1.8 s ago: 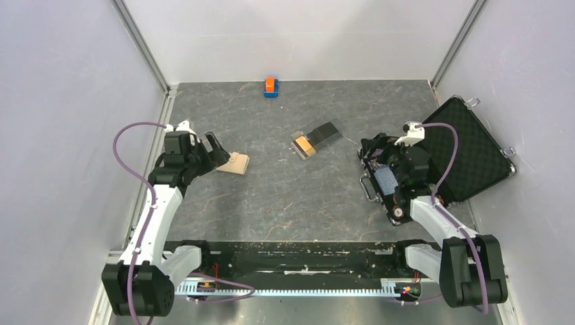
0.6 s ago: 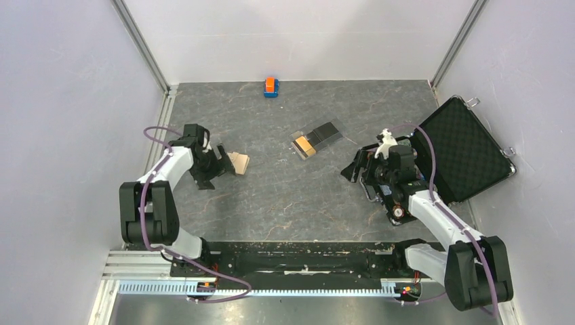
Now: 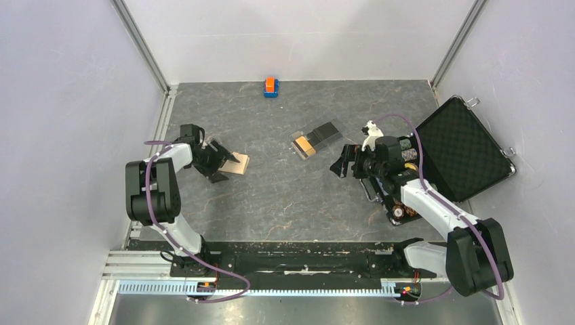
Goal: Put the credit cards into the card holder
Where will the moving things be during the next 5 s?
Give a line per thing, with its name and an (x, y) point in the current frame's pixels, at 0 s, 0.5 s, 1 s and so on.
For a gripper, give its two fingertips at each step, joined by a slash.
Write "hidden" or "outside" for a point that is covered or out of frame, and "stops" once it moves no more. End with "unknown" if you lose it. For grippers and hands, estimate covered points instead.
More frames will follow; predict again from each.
beige card holder wallet: (233, 162) (236, 164) (248, 175) (262, 186) (278, 192) (291, 197) (290, 192) (281, 191) (274, 198) stops
robot's left gripper: (228, 178)/(238, 162) (232, 173)/(232, 172) (232, 181)/(232, 181) (258, 195)/(258, 195) (277, 203)/(277, 203) (276, 205)/(286, 203) (284, 201)/(287, 199) (278, 200)/(278, 200) (270, 206)/(270, 206) stops
robot's right gripper: (332, 167)/(351, 166) (328, 165)/(347, 163) (322, 166)/(341, 163) (303, 176)/(317, 175) (293, 191)/(302, 190) (292, 190)/(292, 190) (291, 184)/(291, 184) (288, 176)/(303, 175) (278, 196)/(297, 188) (274, 198)/(288, 192) (299, 201)/(313, 194)

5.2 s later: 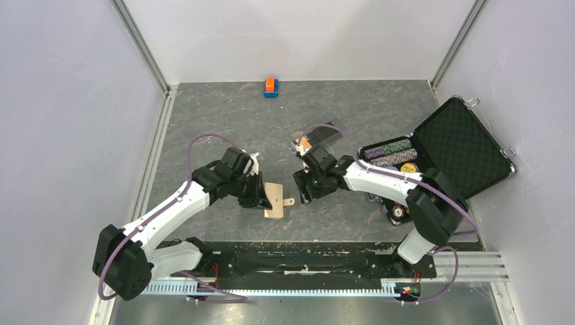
beige card holder wallet: (274, 200) (281, 197) (282, 197) (282, 198) (280, 204) (277, 205) (280, 202) (283, 204) (285, 200) (289, 203) (294, 189)
robot's left gripper: (271, 207)/(271, 207) (278, 204)/(278, 204) (278, 204)/(278, 204) (277, 204)/(280, 204) (248, 183)/(270, 186) (261, 181)/(275, 199) (276, 186)/(283, 203) (279, 193)/(279, 193) (279, 188)/(279, 188) (284, 189)/(284, 189) (270, 175)/(284, 187)
robot's right gripper: (303, 200)/(317, 194) (293, 194)/(305, 189) (296, 199)/(302, 197) (293, 197)/(293, 197) (286, 178)/(286, 178) (289, 191)/(289, 191) (289, 192)/(289, 192) (288, 191)/(290, 181) (301, 187)/(305, 172) (293, 185)/(293, 184) (295, 174)/(295, 174)

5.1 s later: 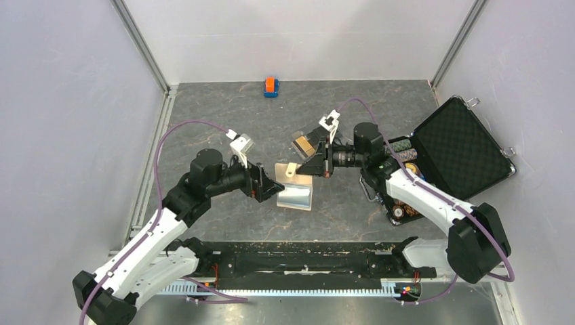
beige card holder wallet: (295, 187) (296, 176) (295, 174) (295, 178) (296, 181) (296, 186) (295, 190) (293, 194) (289, 198) (286, 198) (280, 204)
robot's left gripper: (268, 174)/(284, 185) (276, 185)/(292, 188) (281, 184)/(295, 186) (282, 177)/(293, 181) (284, 172)/(295, 176) (285, 179)/(290, 182) (287, 174)/(292, 181) (285, 182)/(289, 189) (270, 170)/(284, 184) (281, 184)/(283, 186) (276, 194)/(276, 194)
robot's right gripper: (297, 170)/(297, 170) (300, 160)/(300, 160) (299, 159)/(299, 159) (300, 162)/(300, 162) (300, 166)/(300, 166) (301, 171)/(301, 171) (299, 174)/(299, 174) (296, 178)/(296, 178) (291, 181)/(291, 181) (291, 182)/(291, 182) (290, 186)/(294, 180)

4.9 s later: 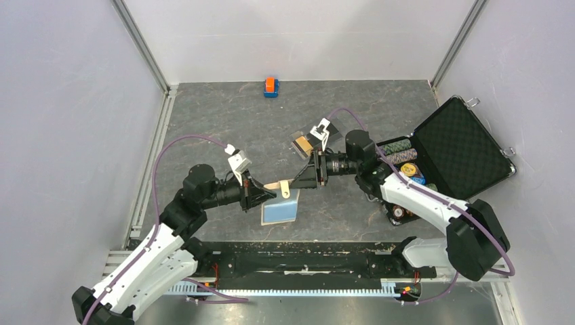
beige card holder wallet: (280, 202) (278, 220) (280, 219) (281, 219) (287, 218) (300, 210) (303, 203) (303, 214) (304, 215) (310, 215) (311, 215)
robot's left gripper: (276, 193)/(276, 193) (275, 208)/(275, 208) (278, 209)/(278, 209) (279, 206)/(279, 206) (269, 193)/(279, 205) (266, 201)/(279, 199) (267, 211)/(282, 206) (268, 212)/(285, 205) (267, 223)/(284, 215) (284, 215)/(297, 209) (280, 196)/(299, 192)
robot's right gripper: (290, 185)/(293, 181) (296, 197)/(301, 181) (290, 218)/(291, 200) (288, 219)/(287, 207) (286, 213)/(286, 213) (306, 209)/(306, 209) (309, 198)/(309, 198) (305, 208)/(313, 214) (308, 208)/(322, 216) (321, 204)/(338, 211) (324, 203)/(344, 208)

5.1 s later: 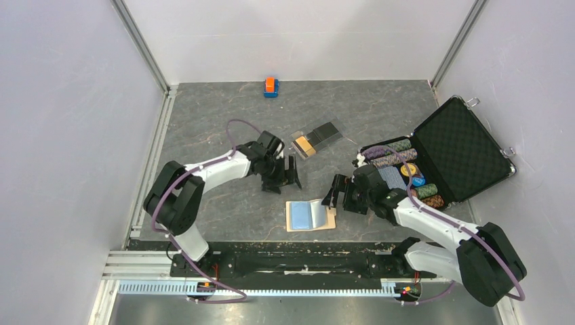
clear tray with gold and black cards: (316, 140) (316, 140) (316, 140) (305, 157) (294, 176) (286, 187) (280, 187) (275, 186) stops
robot's left gripper: (281, 191)/(300, 188) (283, 156)/(298, 150) (290, 150)/(297, 146) (287, 152)/(290, 151) (267, 169)/(268, 169) (254, 168)/(267, 168) (266, 183)/(276, 180) (274, 187)/(283, 185) (286, 188)/(288, 188) (289, 190)/(289, 190) (282, 189)/(286, 189)
robot's right gripper: (323, 202)/(344, 207) (322, 199)/(342, 203) (322, 199)/(342, 204) (322, 183)/(345, 184) (325, 178)/(348, 178) (309, 180)/(327, 181) (296, 182)/(309, 184) (294, 183)/(303, 185) (297, 185)/(301, 187) stops

